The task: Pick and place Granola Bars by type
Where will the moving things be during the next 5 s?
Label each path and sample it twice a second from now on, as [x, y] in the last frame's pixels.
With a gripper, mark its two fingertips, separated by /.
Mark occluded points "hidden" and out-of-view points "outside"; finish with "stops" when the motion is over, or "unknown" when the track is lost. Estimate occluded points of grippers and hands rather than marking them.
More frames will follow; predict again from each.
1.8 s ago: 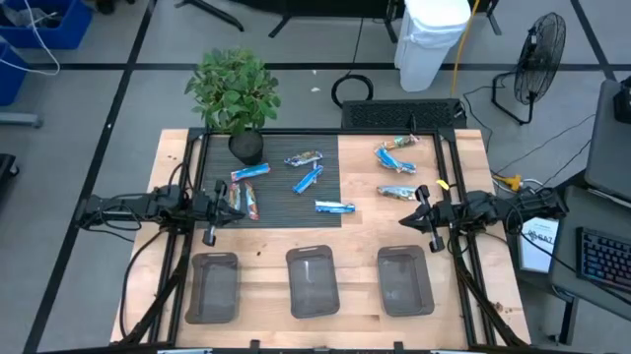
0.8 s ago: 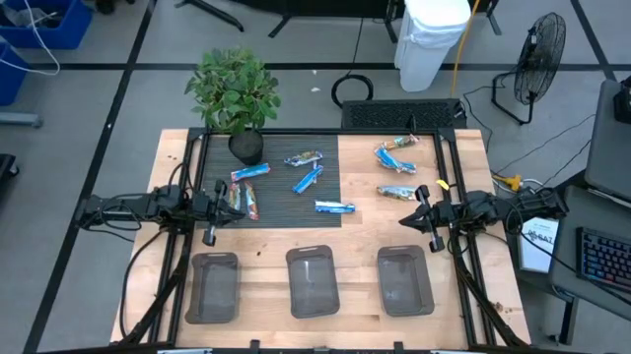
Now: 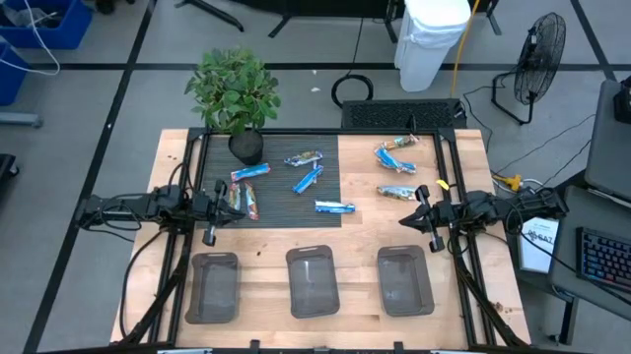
robot's right gripper: [399, 223]/[399, 222] [399, 223]/[399, 222] [399, 223]/[399, 222] [399, 223]/[399, 222] [399, 223]/[399, 222] [400, 213]/[400, 213] [399, 191]/[399, 190] [398, 159]/[398, 159] [393, 166]/[397, 162] stops

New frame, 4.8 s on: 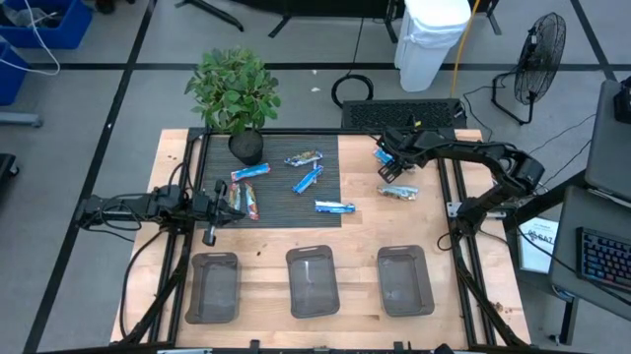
blue granola bar: [387, 160] [387, 160] [389, 162] [388, 163] [385, 166] [404, 181] [413, 205] [429, 239] [427, 255] [393, 283] [388, 283]
robot's right gripper: [394, 164]/[401, 158] [393, 166]/[399, 162] [397, 171]/[402, 166] [397, 166]/[398, 165] [384, 168]/[385, 168] [405, 180]/[405, 180] [406, 202]/[406, 202] [420, 235]/[420, 235] [416, 249]/[416, 249] [386, 274]/[386, 274] [386, 273]/[386, 273]

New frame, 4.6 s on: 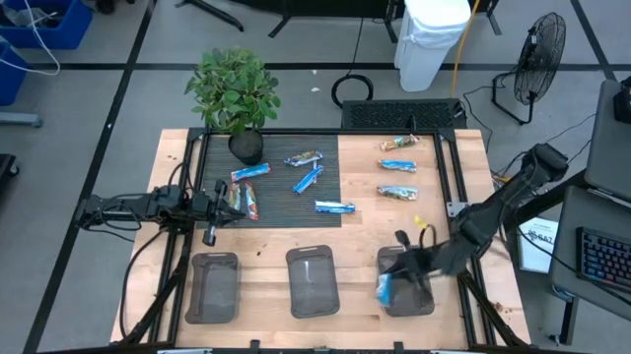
blue granola bar: [385, 289] [388, 282] [392, 274] [396, 266] stops
robot's right gripper: [382, 278]/[382, 278] [393, 271]/[393, 271] [413, 262]/[413, 261] [408, 269]/[408, 269] [407, 272]/[408, 270] [405, 274]/[408, 269] [400, 267]/[403, 262] [386, 243]/[388, 237] [373, 207]/[378, 198] [380, 190]/[386, 179] [377, 193]/[383, 183]

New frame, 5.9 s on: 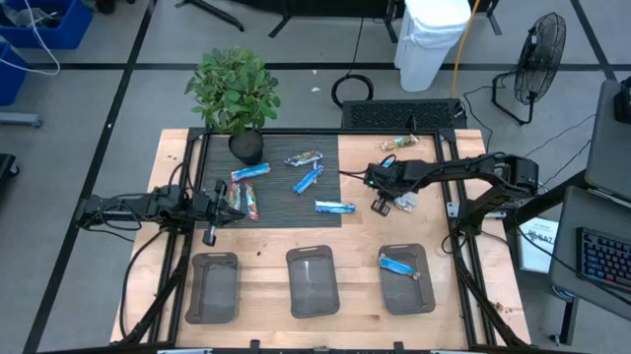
silver and blue granola bar: [399, 198] [393, 204] [383, 208] [385, 237] [388, 270] [401, 281] [405, 279] hidden hidden hidden hidden
robot's right gripper: [382, 190]/[382, 190] [375, 197]/[375, 197] [377, 200]/[377, 200] [380, 231]/[380, 231] [402, 278]/[402, 278] [404, 272]/[404, 272] [395, 276]/[395, 276] [387, 286]/[387, 286] [388, 282]/[388, 282] [392, 272]/[392, 272] [388, 271]/[388, 271]

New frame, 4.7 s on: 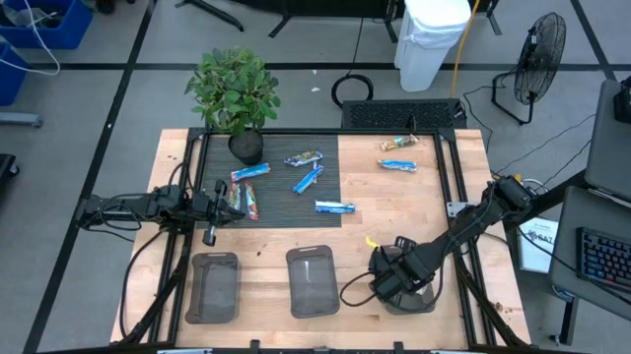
robot's right gripper: [390, 271]/[390, 271] [388, 271]/[388, 271] [388, 271]/[388, 271] [388, 271]/[388, 271] [388, 272]/[388, 271] [382, 261]/[383, 255] [386, 202]/[389, 198] [379, 173]/[379, 172] [396, 157]/[400, 155] [392, 148]/[404, 144] [399, 144]/[411, 141]

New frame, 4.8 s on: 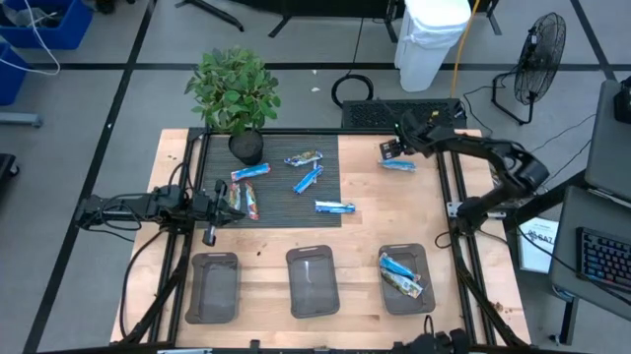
tan and blue granola bar: hidden [399, 143] [399, 143] [399, 143] hidden hidden [385, 141] [368, 150] [362, 194] [374, 236] [387, 262]
robot's right gripper: [393, 144]/[404, 142] [407, 143]/[419, 141] [407, 143]/[418, 143] [402, 141]/[413, 141] [395, 142]/[406, 141] [397, 143]/[397, 143] [383, 140]/[383, 140] [371, 150]/[371, 150] [362, 192]/[362, 192] [381, 233]/[381, 233] [396, 254]/[396, 254]

